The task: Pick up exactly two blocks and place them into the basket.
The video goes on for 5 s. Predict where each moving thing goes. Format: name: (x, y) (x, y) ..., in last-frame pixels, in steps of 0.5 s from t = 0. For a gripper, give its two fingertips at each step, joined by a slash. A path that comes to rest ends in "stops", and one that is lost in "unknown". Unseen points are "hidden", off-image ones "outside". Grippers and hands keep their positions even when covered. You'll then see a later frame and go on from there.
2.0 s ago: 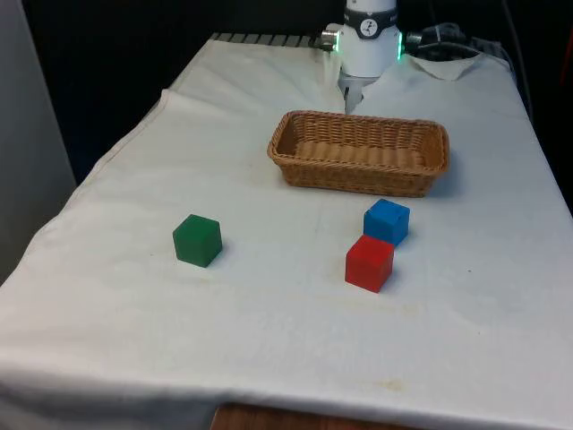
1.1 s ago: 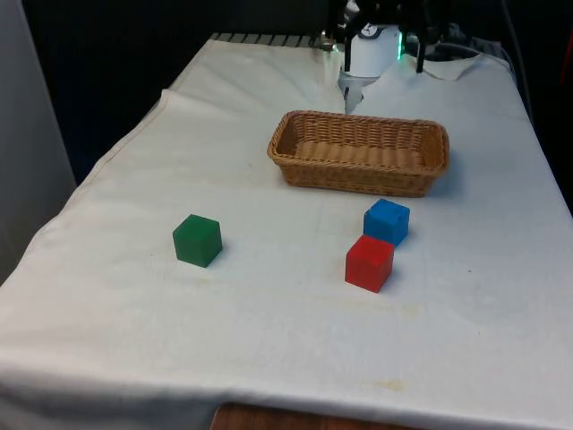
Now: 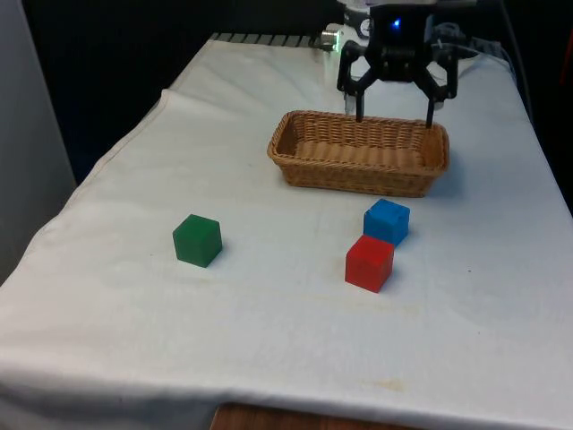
blue cube: (387, 224) (387, 224) (387, 224) (387, 224) (387, 225) (388, 222) (389, 194) (393, 156) (400, 123) (408, 109) (412, 114)
black two-finger gripper: (359, 121)/(429, 127) (361, 156)/(430, 165) (360, 184)/(426, 194) (359, 208)/(420, 218) (365, 220)/(411, 228) (368, 220)/(408, 227) (370, 193)/(409, 199) (373, 156)/(414, 160) (379, 125)/(421, 127) (388, 111)/(430, 111) (392, 116)/(432, 115)

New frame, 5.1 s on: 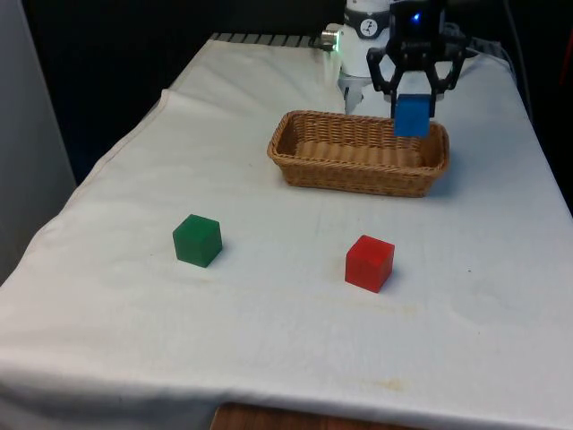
blue cube: (412, 116) (408, 132) (411, 144) (413, 156) stops
black two-finger gripper: (393, 117)/(432, 116) (389, 133)/(427, 133) (385, 133)/(433, 133) (381, 133)/(439, 133) (386, 111)/(449, 109) (391, 118)/(458, 116) (392, 136)/(462, 134) (379, 160)/(451, 159) (358, 185)/(430, 186) (340, 208)/(412, 213) (326, 233)/(397, 240)

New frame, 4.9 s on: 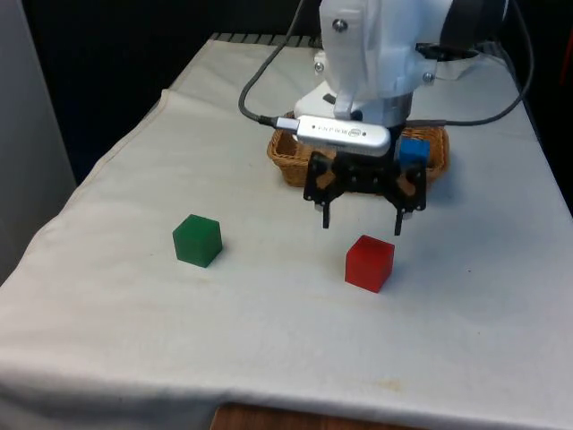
red cube: (370, 263) (370, 263) (370, 263) (365, 258) (360, 253) (357, 223) (355, 179) (352, 139) (352, 115) (350, 113) (347, 110)
black two-finger gripper: (326, 228)/(397, 235) (326, 254)/(397, 262) (325, 266)/(396, 273) (330, 264)/(389, 270) (335, 262)/(382, 267) (336, 236)/(379, 240) (333, 193)/(376, 196) (331, 152)/(375, 154) (331, 128)/(375, 130) (329, 125)/(371, 127) (328, 121)/(368, 124)

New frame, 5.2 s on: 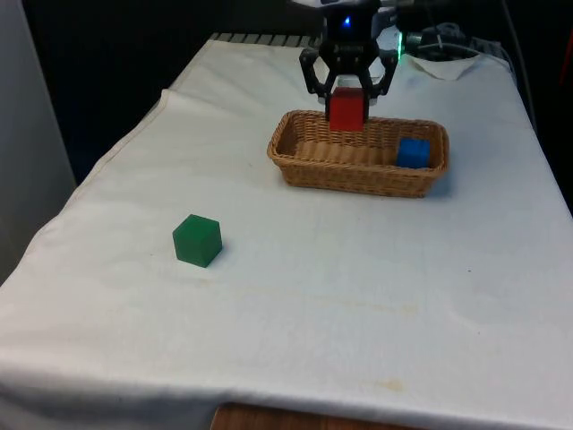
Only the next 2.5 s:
red cube: (346, 109) (345, 129) (344, 148) (344, 156) stops
black two-finger gripper: (328, 120)/(366, 123) (323, 129)/(368, 132) (319, 137)/(369, 141) (323, 135)/(379, 137) (334, 124)/(393, 125) (344, 114)/(408, 113)

